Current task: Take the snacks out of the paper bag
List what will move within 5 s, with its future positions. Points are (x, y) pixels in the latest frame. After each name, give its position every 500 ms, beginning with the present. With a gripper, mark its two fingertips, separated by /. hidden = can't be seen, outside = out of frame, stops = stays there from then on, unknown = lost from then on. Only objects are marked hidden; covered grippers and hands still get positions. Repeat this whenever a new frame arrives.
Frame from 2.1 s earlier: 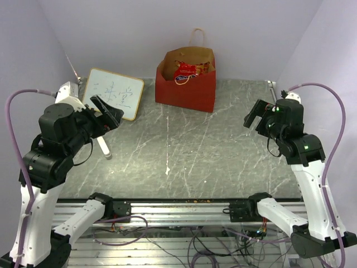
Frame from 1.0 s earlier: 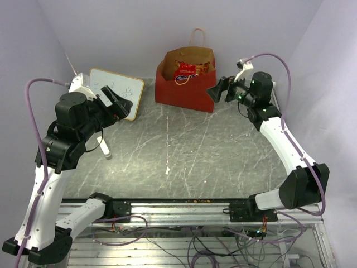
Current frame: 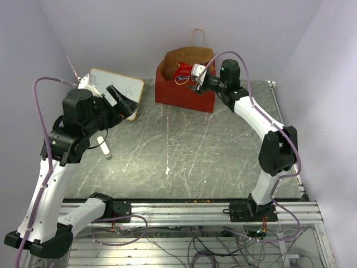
red paper bag: (186, 80) (186, 80) (185, 82) (183, 90) (181, 102) (180, 108) stops
red cookie packet: (190, 74) (190, 74) (190, 75) (188, 85) (185, 98) (183, 104) stops
robot's left gripper: (122, 114)/(138, 104) (119, 118)/(133, 107) (118, 119)/(132, 108) (118, 122)/(132, 111) (118, 124)/(132, 113) (118, 124)/(132, 114) (118, 123)/(133, 113) (119, 121)/(135, 111) (130, 119)/(144, 109) (144, 121)/(156, 110) (149, 134)/(156, 121)
robot's right gripper: (185, 85)/(189, 74) (184, 81)/(184, 80) (181, 86)/(181, 85) (177, 97)/(177, 96) (166, 112)/(166, 111) (163, 115)/(166, 107) (168, 115)/(178, 91) (178, 79)/(197, 63) (197, 56)/(218, 53) (196, 67)/(210, 64) (201, 69)/(202, 69)

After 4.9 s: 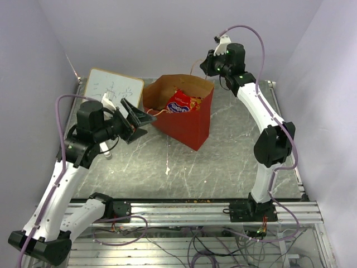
red paper bag: (180, 109) (180, 109) (179, 110) (174, 117) (170, 123) (168, 126) (167, 129) (168, 128) (165, 128) (158, 130) (150, 132)
red cookie packet: (182, 105) (182, 105) (181, 109) (175, 118) (171, 124) (169, 127) (169, 129) (170, 129) (167, 130) (158, 132) (150, 134)
grey snack packet: hidden hidden hidden (155, 116) (154, 120) (153, 122) (152, 123) (153, 123) (151, 122) (146, 120) (141, 118)
robot's left gripper: (147, 131)/(155, 118) (153, 128)/(158, 113) (157, 111)/(159, 106) (148, 103)/(148, 103) (138, 113)/(138, 113) (132, 121)/(136, 114) (127, 122)/(132, 113) (129, 119)/(133, 112) (128, 104)/(128, 104) (123, 91)/(123, 91) (134, 100)/(134, 100)
robot's right gripper: (200, 66)/(202, 66) (201, 72)/(202, 72) (199, 68)/(200, 68) (199, 79)/(200, 79) (198, 99)/(199, 99) (195, 102)/(196, 102) (195, 101)/(196, 101) (195, 102)/(196, 102) (194, 105)/(194, 105) (169, 130)/(170, 130) (175, 143)/(177, 143)

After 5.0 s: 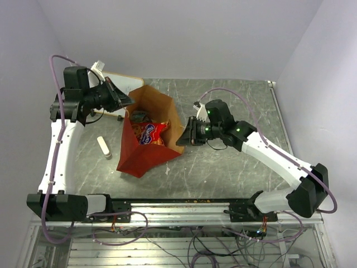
red paper bag: (150, 132) (150, 132) (150, 132) (150, 132) (146, 134) (141, 137) (141, 136) (141, 137) stops
red cookie packet: (149, 135) (149, 135) (149, 135) (149, 135) (148, 136) (143, 140) stops
robot's left gripper: (134, 101)/(134, 101) (133, 104)/(133, 104) (130, 105)/(130, 105) (126, 106)/(126, 106) (120, 97)/(120, 97) (125, 89)/(125, 89) (134, 102)/(134, 102) (134, 104)/(134, 104) (133, 105)/(133, 105) (133, 113)/(133, 113) (131, 114)/(131, 114)
robot's right gripper: (176, 143)/(179, 144) (192, 128)/(207, 128) (183, 123)/(196, 123) (186, 131)/(187, 131) (174, 134)/(175, 134) (165, 145)/(165, 145) (170, 150)/(175, 150) (175, 137)/(186, 125) (168, 151)/(166, 127) (164, 155)/(157, 134) (164, 155)/(157, 136)

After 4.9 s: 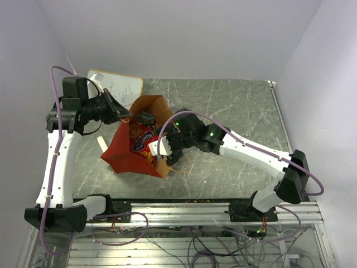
red cookie packet: (143, 142) (143, 142) (143, 142) (143, 141) (143, 140) (142, 138) (143, 138) (145, 135) (147, 132) (149, 130) (150, 123)
robot's right gripper: (164, 154)/(157, 135) (162, 155)/(155, 137) (158, 151)/(150, 136) (152, 144)/(147, 134) (149, 139)/(149, 139) (148, 139)/(148, 138) (147, 134)/(147, 133) (147, 124)/(146, 123) (148, 121)/(148, 120) (146, 116)/(146, 115) (146, 103)/(146, 102)

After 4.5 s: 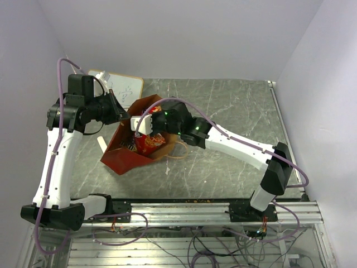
red cookie packet: (149, 130) (150, 122) (151, 114) (159, 104) (169, 92) (204, 84) (237, 96) (249, 108) (246, 122) (243, 135) (240, 140)
robot's right gripper: (146, 116)/(146, 115) (147, 102)/(147, 101) (148, 94)/(148, 93) (150, 85)/(150, 84) (164, 73)/(165, 72) (212, 59)/(213, 58) (252, 80)/(253, 79) (263, 118)/(263, 118) (246, 145)/(247, 144) (231, 158)/(234, 151) (205, 140)/(218, 128)

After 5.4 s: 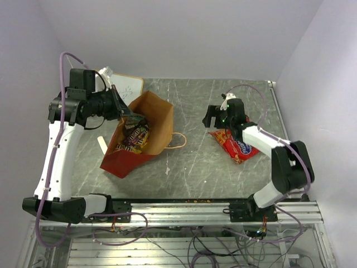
red paper bag: (139, 134) (140, 135) (145, 139) (150, 143) (146, 149) (144, 151) (143, 153) (143, 155) (145, 155) (145, 154) (144, 152)
red cookie packet: (237, 140) (237, 140) (246, 142) (253, 143) stops
brown M&M's packet: (137, 135) (137, 135) (140, 137) (143, 141) (144, 146) (143, 147) stops
yellow M&M's packet: (128, 149) (128, 149) (133, 153) (139, 156) (140, 160) stops
robot's left gripper: (133, 113)/(133, 113) (133, 112)/(133, 112) (149, 115)/(149, 115) (156, 131)/(156, 131) (159, 135)/(159, 135) (157, 135)/(157, 135) (157, 130)/(157, 130) (156, 127)/(156, 127) (157, 122)/(157, 122) (155, 123)/(155, 123) (152, 122)/(152, 122)
robot's right gripper: (203, 121)/(219, 121) (204, 123)/(220, 127) (224, 136)/(242, 139) (197, 139)/(212, 137) (169, 155)/(181, 150) (186, 153)/(198, 139) (167, 152)/(169, 136) (153, 146)/(152, 135) (150, 140)/(149, 131) (145, 131)/(145, 122) (144, 126)/(144, 126)

